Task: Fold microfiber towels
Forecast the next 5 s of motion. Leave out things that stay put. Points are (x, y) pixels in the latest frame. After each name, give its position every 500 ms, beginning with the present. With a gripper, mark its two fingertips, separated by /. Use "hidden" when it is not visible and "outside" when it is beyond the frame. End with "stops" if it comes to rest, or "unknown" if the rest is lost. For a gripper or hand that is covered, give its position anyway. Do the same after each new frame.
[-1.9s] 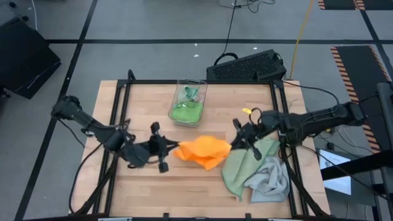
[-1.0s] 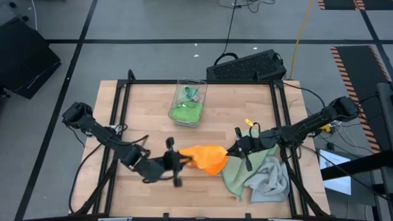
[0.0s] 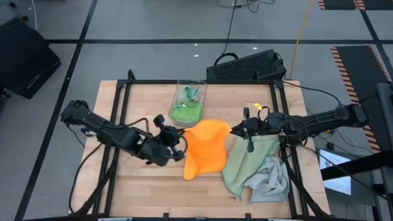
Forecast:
orange microfiber towel: (206, 147) (195, 142) (195, 146) (195, 152) (195, 153) stops
robot's left gripper: (186, 129)/(186, 129) (168, 115)/(168, 116) (171, 127)/(171, 128) (173, 140)/(174, 140) (175, 146)/(175, 146) (173, 150)/(174, 151) (171, 149)/(172, 149) (172, 147)/(172, 148) (172, 148)/(172, 148) (171, 155)/(171, 155) (171, 159)/(171, 159)
robot's right gripper: (227, 131)/(227, 131) (217, 124)/(217, 124) (216, 128)/(216, 128) (217, 141)/(217, 140) (218, 147)/(218, 144) (223, 158)/(222, 152) (224, 163)/(223, 159) (221, 168)/(220, 163) (219, 167)/(218, 163) (223, 166)/(222, 163) (223, 166)/(223, 163)

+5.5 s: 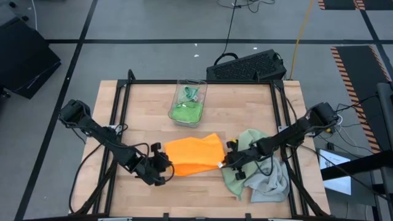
orange microfiber towel: (195, 155) (195, 155) (195, 156) (195, 156) (195, 156) (196, 156) (196, 155) (197, 155) (201, 157) (201, 161) (203, 165)
robot's left gripper: (172, 163)/(173, 164) (176, 167)/(176, 169) (175, 163)/(175, 169) (177, 167)/(178, 175) (177, 171)/(177, 180) (178, 173)/(178, 173) (182, 169)/(182, 170) (184, 171)/(185, 172) (188, 174)/(188, 178) (178, 175)/(176, 188) (176, 180)/(175, 191)
robot's right gripper: (224, 166)/(223, 163) (228, 166)/(227, 162) (228, 161)/(227, 158) (224, 161)/(224, 158) (222, 162)/(221, 159) (210, 168)/(209, 164) (191, 176)/(190, 167) (186, 176)/(185, 168) (187, 176)/(187, 175) (194, 183)/(194, 183) (199, 184)/(199, 184)

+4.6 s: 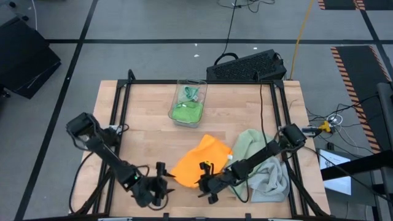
orange microfiber towel: (201, 162) (204, 164) (204, 163) (204, 162) (204, 163) (204, 165) (204, 166) (202, 164) (194, 155) (192, 148) (198, 159)
robot's left gripper: (176, 177)/(175, 189) (177, 180)/(176, 191) (182, 177)/(182, 187) (181, 181)/(181, 183) (180, 184)/(180, 185) (184, 182)/(184, 182) (184, 181)/(184, 182) (184, 178)/(184, 179) (178, 149)/(178, 150) (173, 144)/(173, 145) (184, 176)/(184, 176)
robot's right gripper: (194, 184)/(194, 184) (199, 183)/(199, 183) (198, 175)/(198, 175) (198, 174)/(198, 174) (199, 175)/(199, 174) (203, 185)/(203, 181) (205, 187)/(205, 186) (204, 181)/(204, 180) (202, 155)/(202, 155) (202, 143)/(202, 142) (212, 166)/(212, 166)

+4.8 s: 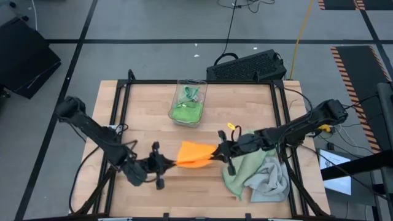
orange microfiber towel: (196, 155) (200, 165) (199, 165) stops
robot's left gripper: (179, 163)/(179, 163) (187, 174)/(187, 175) (184, 157)/(184, 158) (185, 155)/(185, 155) (184, 148)/(187, 154) (186, 158)/(188, 164) (188, 173)/(189, 184) (187, 170)/(187, 179) (187, 174)/(187, 177) (185, 175)/(185, 176) (184, 169)/(185, 176)
robot's right gripper: (207, 158)/(207, 158) (211, 166)/(211, 166) (208, 157)/(208, 157) (209, 155)/(209, 155) (210, 153)/(211, 148) (212, 161)/(213, 153) (216, 180)/(215, 170) (215, 181)/(213, 171) (214, 178)/(213, 174) (214, 179)/(213, 175) (214, 182)/(212, 176)

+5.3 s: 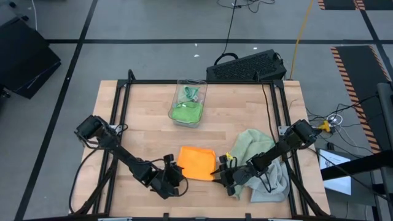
orange microfiber towel: (196, 163) (196, 165) (195, 166) (194, 166) (196, 165) (196, 163) (195, 159) (194, 164) (195, 158) (196, 155) (195, 154)
robot's left gripper: (184, 169)/(185, 177) (185, 173)/(186, 181) (183, 170)/(183, 176) (184, 174)/(185, 175) (184, 161)/(184, 161) (186, 170)/(186, 170) (182, 159)/(182, 159) (184, 173)/(184, 173) (182, 156)/(183, 157) (182, 147)/(184, 152) (189, 152)/(190, 155)
robot's right gripper: (212, 180)/(210, 174) (210, 177)/(209, 173) (210, 175)/(209, 174) (208, 177)/(208, 176) (207, 172)/(206, 171) (208, 177)/(208, 176) (206, 161)/(206, 161) (207, 169)/(206, 168) (205, 155)/(205, 154) (207, 150)/(208, 146) (203, 156)/(203, 152)

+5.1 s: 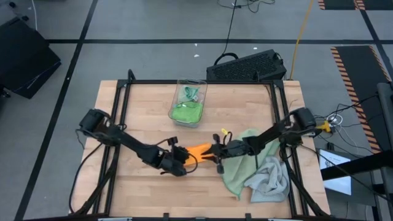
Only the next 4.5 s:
orange microfiber towel: (195, 154) (195, 154) (194, 154) (195, 152) (196, 148) (196, 143) (193, 117) (194, 98) (194, 101) (193, 107)
robot's left gripper: (189, 151)/(189, 154) (188, 152)/(189, 154) (184, 159)/(185, 168) (186, 155)/(187, 164) (186, 153)/(186, 154) (188, 141)/(188, 142) (188, 111)/(188, 111) (187, 92)/(187, 93) (187, 97)/(188, 98) (183, 105)/(183, 106)
robot's right gripper: (201, 157)/(201, 155) (201, 152)/(201, 151) (201, 151)/(201, 151) (203, 152)/(203, 152) (205, 155)/(205, 155) (207, 149)/(207, 149) (216, 135)/(216, 135) (216, 126)/(216, 126) (205, 111)/(207, 107) (196, 107)/(197, 104)

